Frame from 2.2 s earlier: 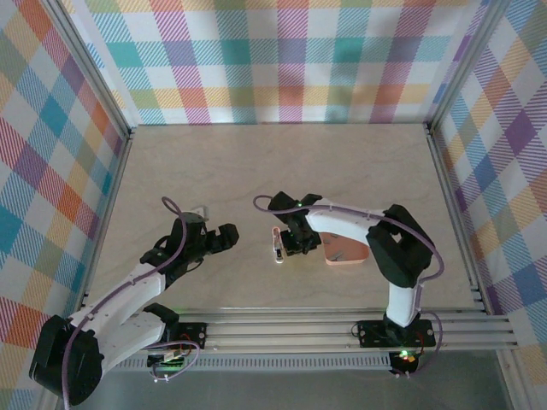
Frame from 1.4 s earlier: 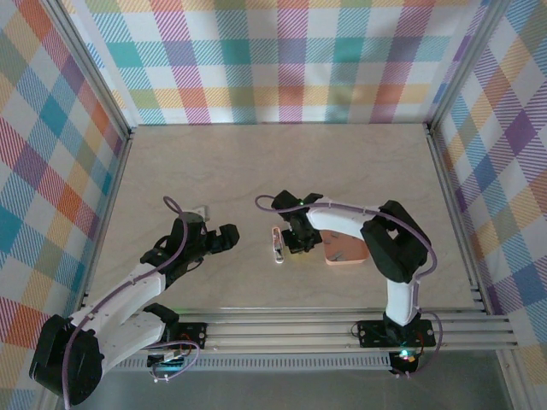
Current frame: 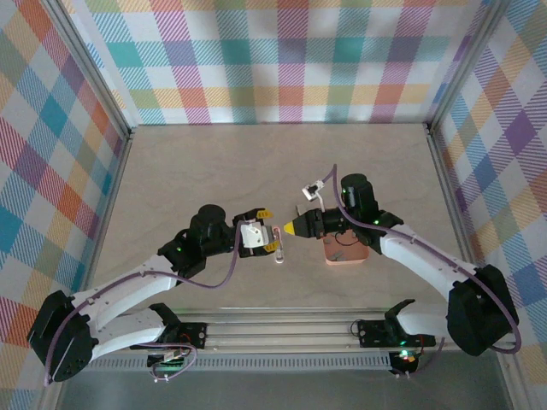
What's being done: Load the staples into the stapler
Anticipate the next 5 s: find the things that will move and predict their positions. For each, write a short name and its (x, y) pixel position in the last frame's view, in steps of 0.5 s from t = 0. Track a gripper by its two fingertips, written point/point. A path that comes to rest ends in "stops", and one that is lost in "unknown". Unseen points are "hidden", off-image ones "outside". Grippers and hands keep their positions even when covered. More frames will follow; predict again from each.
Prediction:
strip of staples: (282, 229) (281, 228) (282, 229) hidden hidden hidden hidden hidden hidden (297, 278) (297, 278)
robot's left gripper: (273, 218)/(278, 240) (283, 220)/(286, 238) (286, 224)/(288, 236) (286, 227)/(287, 235) (285, 232)/(285, 240) (290, 264)/(289, 271) (294, 273)/(293, 280) (294, 271)/(292, 284) (287, 250)/(290, 267) (234, 234)/(257, 245) (208, 240)/(237, 239)
robot's right gripper: (285, 228)/(286, 227) (284, 228)/(284, 228) (284, 229)/(284, 229) (284, 230)/(285, 230) (312, 216)/(318, 216) (348, 219)/(356, 226) (356, 225)/(366, 232) (356, 229)/(366, 236) (343, 233)/(353, 239) (307, 253)/(319, 253) (293, 274)/(306, 272)

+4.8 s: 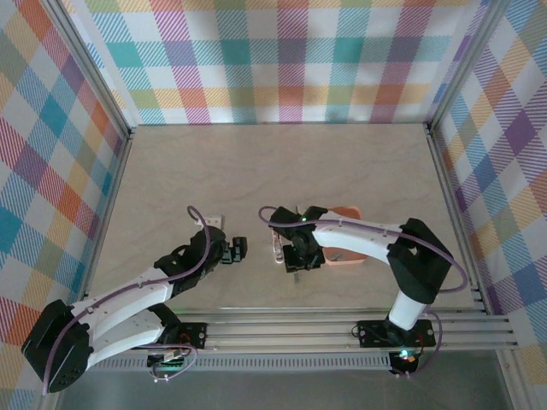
robot's left gripper: (212, 239)/(240, 239) (208, 240)/(236, 238) (207, 240)/(236, 238) (204, 243)/(233, 240) stops
robot's right gripper: (294, 268)/(306, 266) (293, 276)/(302, 274) (294, 275)/(299, 275) (292, 271)/(296, 271) (280, 246)/(284, 246) stops

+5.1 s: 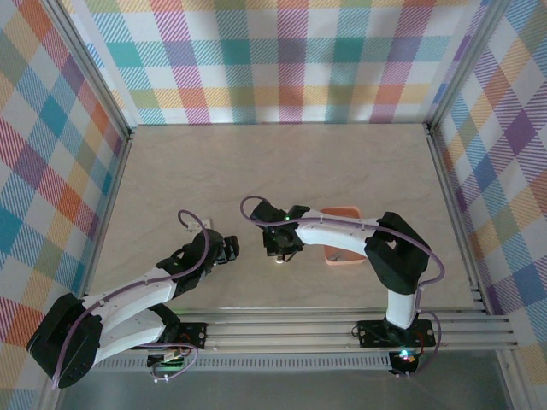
robot's left gripper: (202, 245)/(230, 240) (202, 245)/(230, 240) (202, 245)/(230, 240) (202, 245)/(230, 240) (202, 245)/(230, 240) (214, 234)/(241, 231) (262, 211)/(282, 212) (279, 223)/(288, 223) (285, 228)/(288, 229) (284, 246)/(286, 246) (270, 236)/(278, 238)
robot's right gripper: (276, 248)/(280, 247) (276, 251)/(280, 251) (277, 245)/(284, 244) (277, 241)/(284, 241) (279, 246)/(284, 246) (284, 246)/(292, 247) (284, 259)/(291, 261) (281, 263)/(287, 265) (283, 262)/(288, 264) (286, 262)/(292, 263) (288, 258)/(298, 260)

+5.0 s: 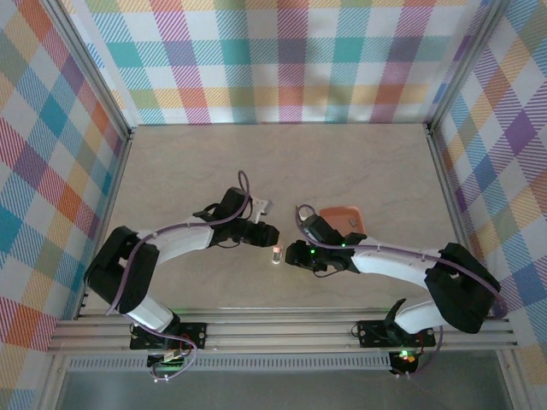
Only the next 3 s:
robot's left gripper: (271, 237)/(278, 238) (249, 230)/(258, 230) (245, 229)/(254, 229) (241, 227)/(251, 226) (185, 196)/(215, 190) (166, 207)/(196, 202) (166, 208)/(195, 203)
robot's right gripper: (288, 258)/(298, 260) (279, 245)/(290, 249) (277, 250)/(282, 252) (278, 253)/(283, 255) (295, 215)/(323, 219) (358, 201)/(388, 205) (357, 203)/(385, 202)

